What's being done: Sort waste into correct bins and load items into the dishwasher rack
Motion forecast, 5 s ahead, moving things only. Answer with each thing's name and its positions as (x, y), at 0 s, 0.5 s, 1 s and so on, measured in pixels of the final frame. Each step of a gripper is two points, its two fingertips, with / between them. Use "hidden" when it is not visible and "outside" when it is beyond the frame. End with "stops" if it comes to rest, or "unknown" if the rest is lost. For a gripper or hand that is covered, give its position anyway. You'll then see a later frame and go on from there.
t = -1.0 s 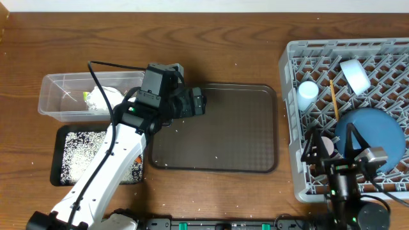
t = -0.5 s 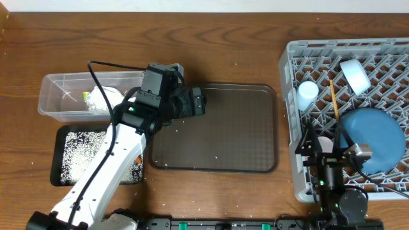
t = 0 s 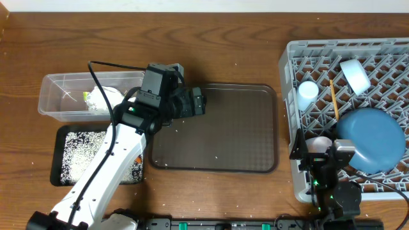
robot's left gripper: (177, 101)/(206, 98) (177, 101)/(206, 98) (177, 101)/(206, 98) (176, 98)/(205, 96) (150, 102)/(183, 108) (130, 138)/(163, 142) (138, 121)/(168, 128) (137, 130)/(166, 133) (121, 129)/(154, 131) stops

